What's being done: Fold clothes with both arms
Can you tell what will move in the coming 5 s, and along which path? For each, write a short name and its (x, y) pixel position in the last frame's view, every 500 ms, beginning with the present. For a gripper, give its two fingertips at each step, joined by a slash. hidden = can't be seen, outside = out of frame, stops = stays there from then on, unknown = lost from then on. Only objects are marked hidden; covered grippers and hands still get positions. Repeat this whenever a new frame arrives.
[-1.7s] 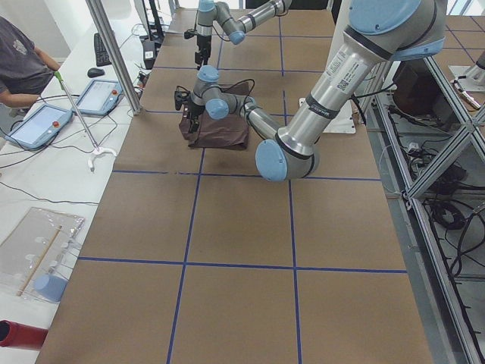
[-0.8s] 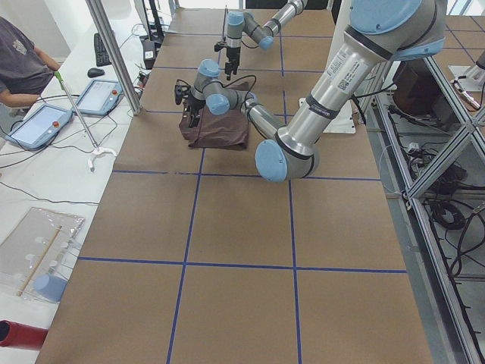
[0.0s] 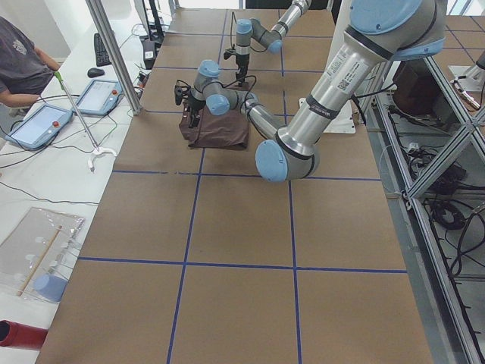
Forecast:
dark brown shirt: (217, 116) (224, 114) (234, 110) (251, 102) (262, 96) (262, 97) (261, 97) (259, 99) (254, 102) (250, 105) (241, 108)
robot's left gripper: (190, 128)/(189, 113) (190, 127)/(189, 112) (190, 125)/(189, 110) (193, 121)/(191, 105) (219, 122)/(215, 107) (256, 124)/(248, 111) (270, 130)/(261, 118) (267, 130)/(259, 121) (261, 128)/(259, 126) (240, 127)/(240, 127) (207, 131)/(207, 131)
robot's right gripper: (240, 87)/(243, 83) (246, 84)/(246, 84) (268, 79)/(268, 79) (301, 74)/(301, 73) (288, 74)/(290, 69) (263, 68)/(267, 64) (256, 69)/(261, 66) stops

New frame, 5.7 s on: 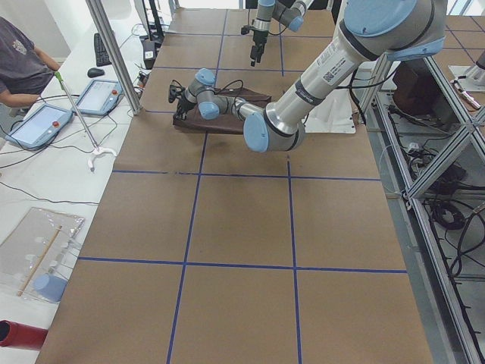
robot's left gripper: (176, 118)/(176, 117) (174, 129)/(175, 119) (186, 125)/(189, 110) (199, 116)/(202, 101) (202, 117)/(205, 102) stops
robot's right gripper: (253, 67)/(258, 64) (251, 68)/(256, 64) (251, 79)/(256, 73) (257, 93)/(260, 84) (264, 101)/(266, 90) (266, 102)/(268, 91) (266, 100)/(269, 89) (265, 97)/(268, 86) (264, 91)/(268, 79) (263, 92)/(266, 81) (267, 98)/(268, 86)

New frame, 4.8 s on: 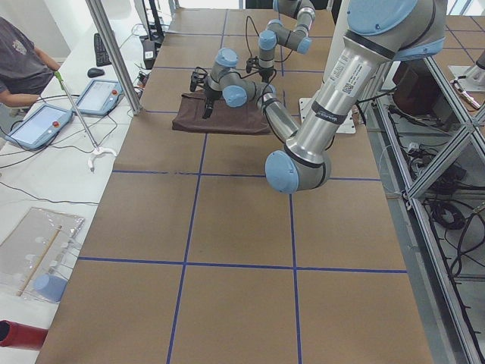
robot's right gripper: (264, 96)/(267, 85) (268, 99)/(270, 88) (269, 100)/(271, 88) (269, 99)/(271, 87) (265, 96)/(268, 84) (265, 91)/(268, 79) (262, 84)/(265, 73) (243, 87)/(246, 76) (226, 95)/(229, 84) stops

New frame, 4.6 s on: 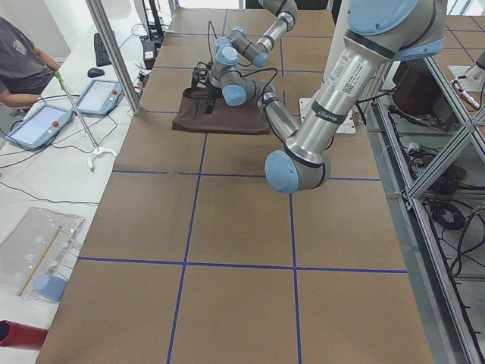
robot's left gripper: (206, 113)/(209, 97) (206, 113)/(209, 97) (206, 113)/(209, 97) (206, 110)/(209, 94) (210, 106)/(213, 90) (233, 113)/(229, 97) (258, 123)/(249, 110) (270, 133)/(260, 121) (274, 134)/(264, 123) stops
robot's right gripper: (226, 98)/(230, 87) (227, 97)/(231, 86) (227, 95)/(230, 83) (226, 89)/(229, 77) (221, 85)/(224, 74) (230, 75)/(232, 67) (239, 75)/(241, 68) stops

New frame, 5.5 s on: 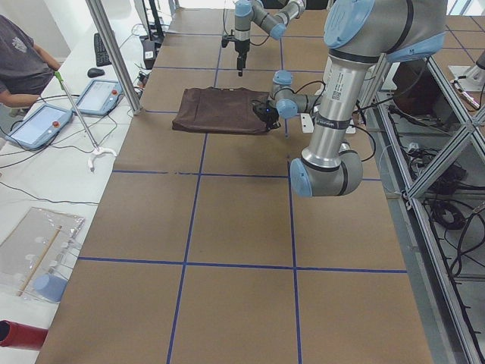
dark brown shirt: (224, 111) (224, 111) (224, 111) (224, 110) (224, 110) (224, 110) (224, 110) (225, 110) (226, 109) (228, 108) (234, 109)
robot's left gripper: (268, 132)/(266, 130) (268, 127)/(268, 127) (269, 123)/(268, 123) (268, 122)/(268, 122) (268, 121)/(268, 121) (268, 121)/(268, 120) (268, 121)/(268, 120) (269, 119)/(268, 119) (269, 119)/(268, 118) (272, 116)/(272, 115) (291, 106)/(291, 106)
robot's right gripper: (241, 77)/(243, 69) (241, 77)/(244, 70) (248, 85)/(255, 78) (254, 94)/(262, 87) (256, 96)/(264, 88) (257, 98)/(265, 90) (257, 98)/(265, 90) (260, 97)/(262, 94) (260, 95)/(261, 95) (262, 91)/(262, 90) (272, 83)/(272, 83)

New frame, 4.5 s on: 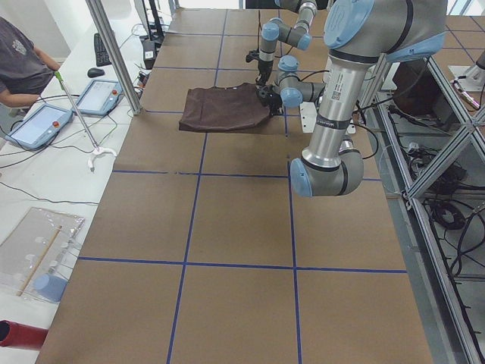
dark brown shirt: (228, 108) (234, 109) (240, 110) (239, 111) (229, 113) (224, 113) stops
robot's left gripper: (271, 116)/(271, 116) (290, 107)/(290, 106) (290, 103)/(290, 103) (260, 102)/(260, 102) (217, 114)/(216, 113) (182, 133)/(180, 122) (182, 136)/(180, 120) (169, 155)/(174, 138) (154, 217)/(171, 200) (175, 261)/(191, 238) (185, 272)/(199, 247)
robot's right gripper: (262, 91)/(262, 90) (271, 83)/(272, 83) (269, 82)/(269, 81) (244, 82)/(244, 81) (221, 91)/(222, 91) (203, 91)/(208, 88) (195, 79)/(204, 73) (195, 48)/(201, 42) (215, 19)/(217, 13) (236, 5)/outside (240, 3)/outside

